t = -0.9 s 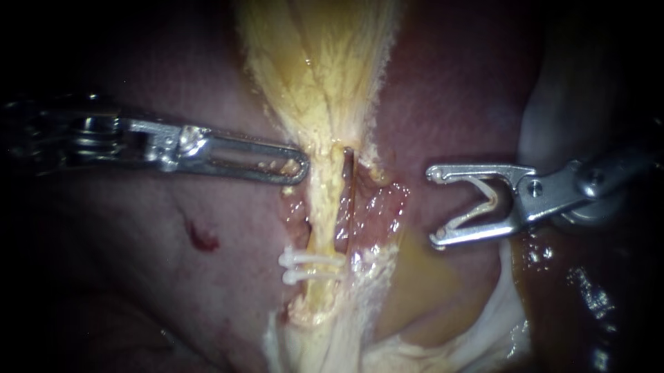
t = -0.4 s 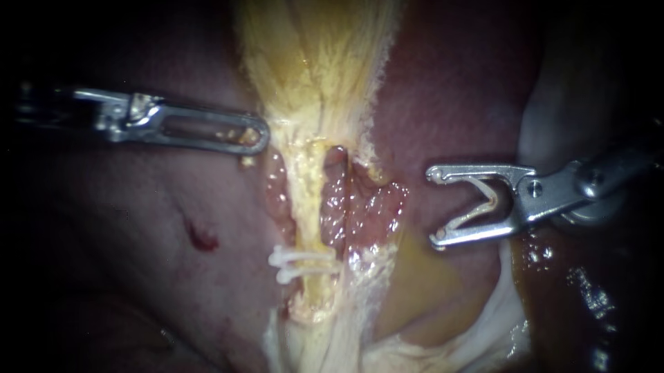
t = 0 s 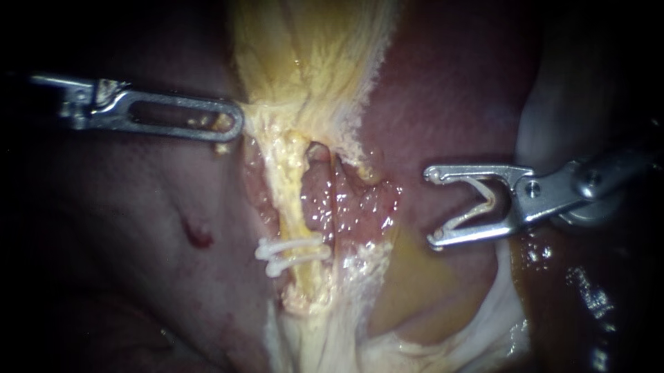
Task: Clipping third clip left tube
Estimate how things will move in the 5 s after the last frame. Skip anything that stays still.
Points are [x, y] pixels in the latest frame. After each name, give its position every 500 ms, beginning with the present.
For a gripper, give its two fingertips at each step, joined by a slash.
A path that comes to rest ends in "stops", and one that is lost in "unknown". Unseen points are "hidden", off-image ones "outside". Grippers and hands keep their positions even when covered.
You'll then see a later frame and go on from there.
white surgical clip: [464, 204] [402, 219] [355, 227] [357, 219] [321, 225] [295, 236] [269, 248] [285, 216] [293, 211] [293, 205] [296, 201]
yellow cystic duct tube: [294, 217] [300, 221] [300, 221] [300, 221] [300, 221] [289, 224] [279, 228] [298, 219] [306, 217] [311, 217] [315, 217]
left gripper: [243, 120]/[242, 126] [252, 127]/[251, 134] [254, 128]/[253, 135] stops
right gripper: [425, 173]/[430, 242] [366, 186]/[366, 254] [323, 199]/[321, 260] [328, 193]/[324, 251] [294, 200]/[288, 258] [261, 213]/[264, 268] [228, 227]/[239, 279] [244, 194]/[250, 245] [253, 188]/[259, 237] [255, 182]/[256, 229] [258, 182]/[259, 219]

